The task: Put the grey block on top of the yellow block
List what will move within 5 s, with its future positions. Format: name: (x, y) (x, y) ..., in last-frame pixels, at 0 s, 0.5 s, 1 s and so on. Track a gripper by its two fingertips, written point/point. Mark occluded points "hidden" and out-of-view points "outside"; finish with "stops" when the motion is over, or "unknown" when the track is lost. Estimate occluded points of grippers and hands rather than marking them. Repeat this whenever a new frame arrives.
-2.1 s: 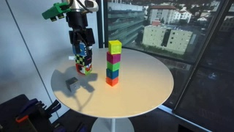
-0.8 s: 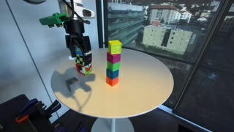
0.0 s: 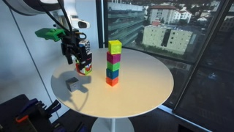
grey block: (73, 84) (73, 84) (73, 84) (73, 84) (73, 85) (74, 86) (76, 85) (80, 81) (85, 73) (88, 64) (91, 53)
gripper: (82, 69)/(71, 65) (77, 72)/(67, 68) (76, 76)/(66, 71) (76, 81)/(67, 76) (75, 86)/(67, 80) (75, 88)/(68, 83) (75, 89)/(70, 85) (79, 85)/(75, 81) (85, 75)/(80, 72) (88, 65)/(83, 63) (91, 53)/(87, 51)

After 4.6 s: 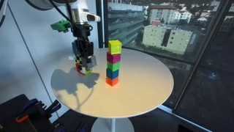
grey block: (89, 62) (91, 51) (93, 41) (93, 39) (93, 39) (94, 37) (98, 31) (104, 29) (108, 31) (111, 32) (114, 34)
gripper: (89, 63)/(84, 61) (92, 50)/(87, 49) (92, 41)/(87, 40) (92, 39)/(87, 38) (92, 39)/(87, 38) (93, 37)/(88, 36) (98, 30)/(93, 30) (102, 29)/(98, 28) (108, 29)/(104, 28) (113, 31)/(109, 31) (112, 33)/(109, 32)

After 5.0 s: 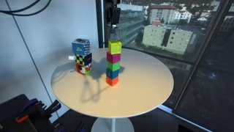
gripper: (112, 33)/(109, 32) (113, 33)/(110, 32) (114, 33)/(111, 32) (114, 34)/(111, 33) (114, 35)/(111, 34) (116, 33)/(110, 31) (116, 31)/(110, 29) (114, 26)/(109, 24) (110, 20)/(104, 19) (108, 12)/(101, 12) (107, 4)/(98, 5)

